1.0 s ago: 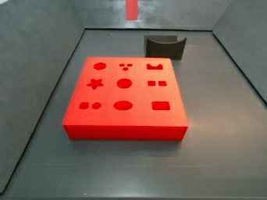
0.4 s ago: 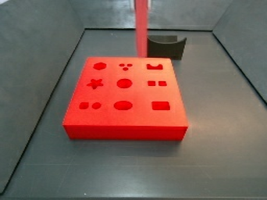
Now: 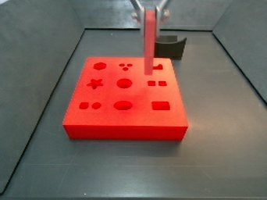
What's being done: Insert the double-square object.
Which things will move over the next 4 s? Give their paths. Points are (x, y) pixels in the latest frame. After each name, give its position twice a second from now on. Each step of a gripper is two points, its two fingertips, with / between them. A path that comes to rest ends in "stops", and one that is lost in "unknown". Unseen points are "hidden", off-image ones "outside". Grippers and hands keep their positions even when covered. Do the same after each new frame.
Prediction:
red double-square peg: (149, 42) (158, 57) (156, 59) (164, 55) (165, 55) (161, 60) (161, 62) (159, 64) (158, 70)
gripper: (159, 32)/(137, 33) (168, 53)/(149, 51) (166, 56)/(149, 51) (172, 51)/(158, 45) (171, 53)/(161, 44) (164, 58)/(160, 49) (162, 60)/(161, 51) (160, 62)/(159, 53) (157, 71)/(157, 62)

